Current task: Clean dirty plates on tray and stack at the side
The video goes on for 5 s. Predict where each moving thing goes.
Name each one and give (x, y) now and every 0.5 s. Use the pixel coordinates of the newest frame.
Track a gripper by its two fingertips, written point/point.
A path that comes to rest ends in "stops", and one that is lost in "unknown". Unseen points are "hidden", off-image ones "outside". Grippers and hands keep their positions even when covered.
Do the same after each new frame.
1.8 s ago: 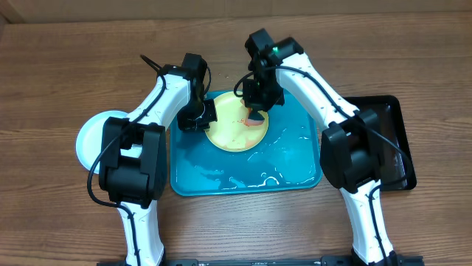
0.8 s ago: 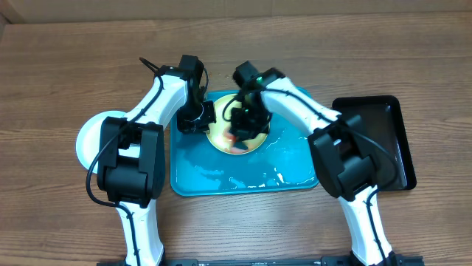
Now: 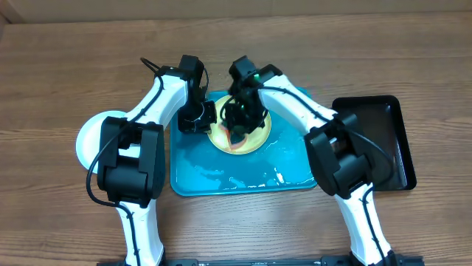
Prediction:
yellow plate: (239, 123) (238, 126) (234, 120) (232, 107) (236, 106) (219, 125) (129, 113) (121, 125) (113, 138) (110, 143) (110, 143)
red and green sponge: (235, 136) (268, 103) (333, 41) (349, 46) (349, 46) (349, 47) (350, 51) (354, 69) (358, 88) (358, 125) (366, 141)
left gripper: (212, 129)/(208, 132) (210, 129)/(206, 132) (215, 123)/(207, 125) (218, 123)/(212, 132) (220, 124)/(214, 134) (203, 128)/(196, 132) (111, 115)/(106, 125) (136, 110)/(134, 121) (162, 104)/(161, 117) (203, 98)/(202, 117) (207, 94)/(205, 117)
right gripper: (231, 134)/(240, 136) (265, 103)/(275, 101) (334, 37)/(336, 47) (352, 41)/(352, 50) (352, 41)/(352, 50) (352, 42)/(352, 52) (352, 46)/(353, 55) (353, 65)/(358, 71) (354, 85)/(363, 87) (354, 123)/(364, 124) (367, 125)/(375, 133)

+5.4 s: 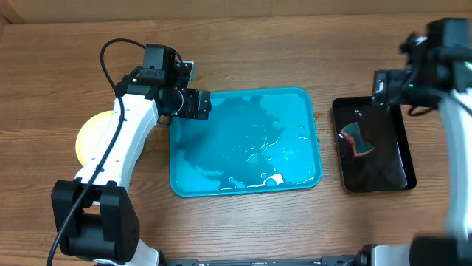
left gripper: (210, 93)/(208, 118) (210, 93)/(208, 118) (210, 93)/(208, 118) (210, 92)/(208, 118) (210, 92)/(208, 118) (210, 92)/(208, 118) (210, 92)/(208, 118) (180, 70)/(181, 106) (144, 117)/(173, 131) (125, 147)/(170, 149) (130, 151)/(174, 155)
right gripper: (378, 74)/(376, 105) (363, 99)/(377, 114) (348, 124)/(378, 122) (333, 149)/(378, 131) (332, 152)/(375, 138) (330, 155)/(372, 143) stops

